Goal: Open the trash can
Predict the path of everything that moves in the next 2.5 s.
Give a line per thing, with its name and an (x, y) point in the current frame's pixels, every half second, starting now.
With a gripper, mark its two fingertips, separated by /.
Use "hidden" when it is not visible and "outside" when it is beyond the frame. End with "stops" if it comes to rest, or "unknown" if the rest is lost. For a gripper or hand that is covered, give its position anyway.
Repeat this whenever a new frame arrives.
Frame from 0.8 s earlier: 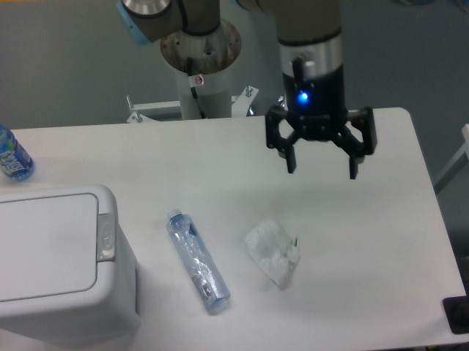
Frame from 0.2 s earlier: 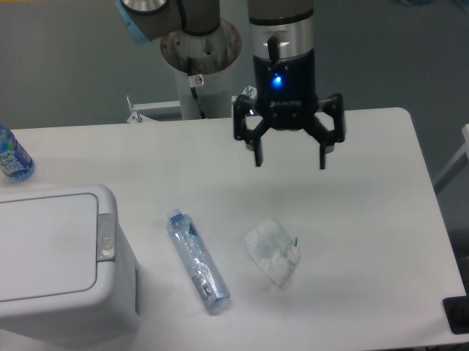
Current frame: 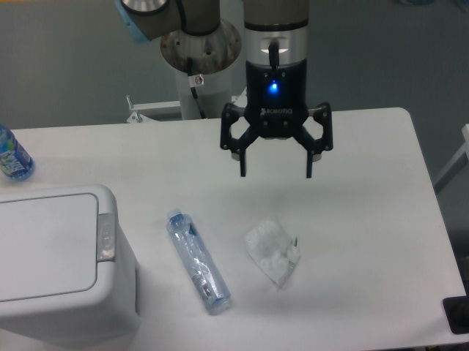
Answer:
gripper: (305, 175)/(244, 174) (267, 196)/(208, 194) (210, 242)/(150, 235) (174, 251)/(116, 241) (171, 251)/(113, 241) (171, 254)/(113, 243)

